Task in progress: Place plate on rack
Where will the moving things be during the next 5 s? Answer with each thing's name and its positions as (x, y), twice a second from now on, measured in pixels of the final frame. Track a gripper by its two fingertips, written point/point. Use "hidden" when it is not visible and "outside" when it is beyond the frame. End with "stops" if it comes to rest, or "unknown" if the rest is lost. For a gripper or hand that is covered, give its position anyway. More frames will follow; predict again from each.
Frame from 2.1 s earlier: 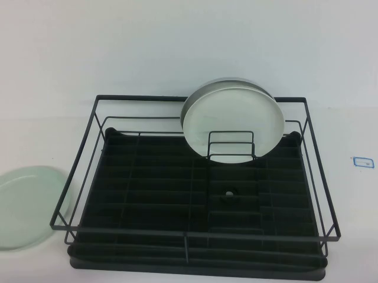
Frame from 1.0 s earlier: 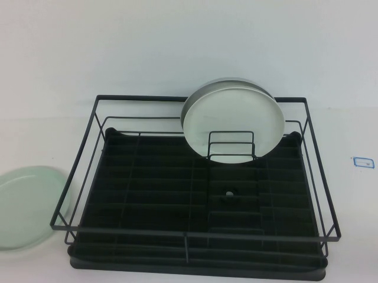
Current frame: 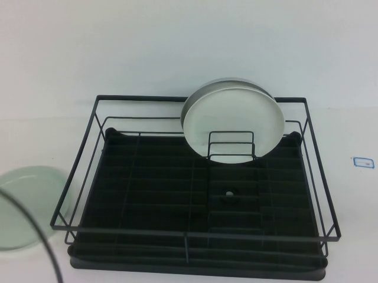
mint green plate: (22, 208) (22, 208) (22, 208) (22, 208) (22, 208) (22, 208) (24, 195) (18, 178) (1, 87) (174, 67) (275, 81)
robot's left gripper: outside outside outside outside outside outside outside outside outside (111, 11)/(111, 11) (208, 13)/(208, 13)
robot's right gripper: outside outside outside outside outside outside outside outside outside outside (377, 99)/outside

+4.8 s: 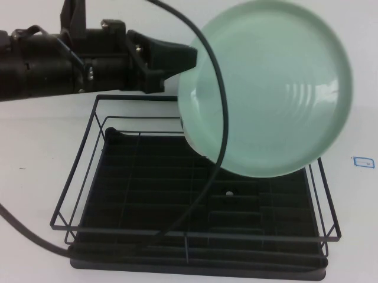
mint green plate: (265, 88) (289, 70) (289, 69) (311, 20) (295, 26) (256, 69) (237, 94) (234, 111) (234, 131) (234, 138) (233, 138)
robot's left gripper: (197, 18)/(197, 18) (209, 3)/(209, 3) (211, 2)/(234, 9) outside outside (1, 89)/(1, 89) outside outside outside outside outside
robot's right gripper: outside (346, 97)/(357, 99) (337, 92)/(339, 91) outside (319, 17)/(324, 8) (262, 66)/(265, 58) (255, 73)/(257, 65) (252, 82)/(254, 75) (249, 112)/(250, 106) (247, 117)/(250, 109) (248, 130)/(258, 107)

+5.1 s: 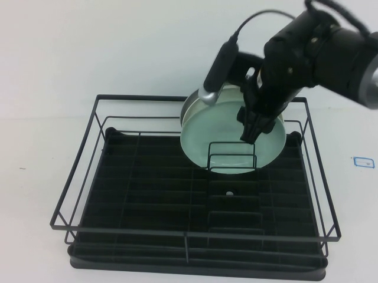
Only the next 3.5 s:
robot's right gripper: (249, 125)/(260, 102) (275, 66)/(293, 45) outside outside outside outside outside outside

